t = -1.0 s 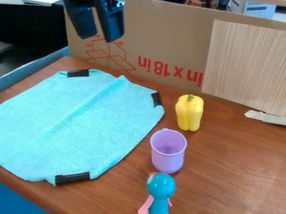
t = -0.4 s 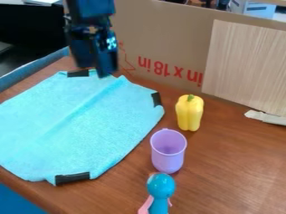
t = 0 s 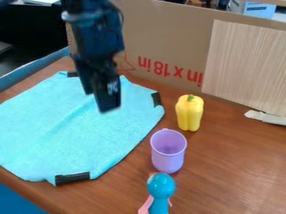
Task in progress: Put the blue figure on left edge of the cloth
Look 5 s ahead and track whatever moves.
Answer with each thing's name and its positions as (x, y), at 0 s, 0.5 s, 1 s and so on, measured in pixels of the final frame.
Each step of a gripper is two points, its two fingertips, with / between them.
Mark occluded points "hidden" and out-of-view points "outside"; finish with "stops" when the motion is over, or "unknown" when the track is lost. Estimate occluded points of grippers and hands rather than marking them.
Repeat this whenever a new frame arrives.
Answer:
blue figure with pink limbs: (159, 201) (159, 201) (159, 201) (159, 201) (159, 201) (159, 201) (157, 199) (152, 182) (132, 124) (103, 88) (75, 83)
black robot gripper: (92, 92)/(110, 109) (114, 130)/(128, 160) (124, 148)/(139, 181) (133, 160)/(148, 195) (141, 172)/(157, 209) (152, 174)/(169, 210) (155, 174)/(171, 202) (150, 161)/(165, 181) (128, 105)/(143, 116) (95, 72)/(112, 78) (66, 68)/(82, 73)

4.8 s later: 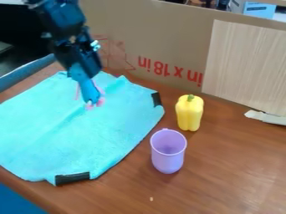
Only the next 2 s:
blue figure with pink limbs: (87, 85) (58, 79) (37, 80) (26, 90) (22, 98)
black robot gripper: (77, 70)/(93, 75) (50, 66)/(64, 69) (29, 67)/(42, 70) (19, 78)/(33, 81) (15, 86)/(29, 90)

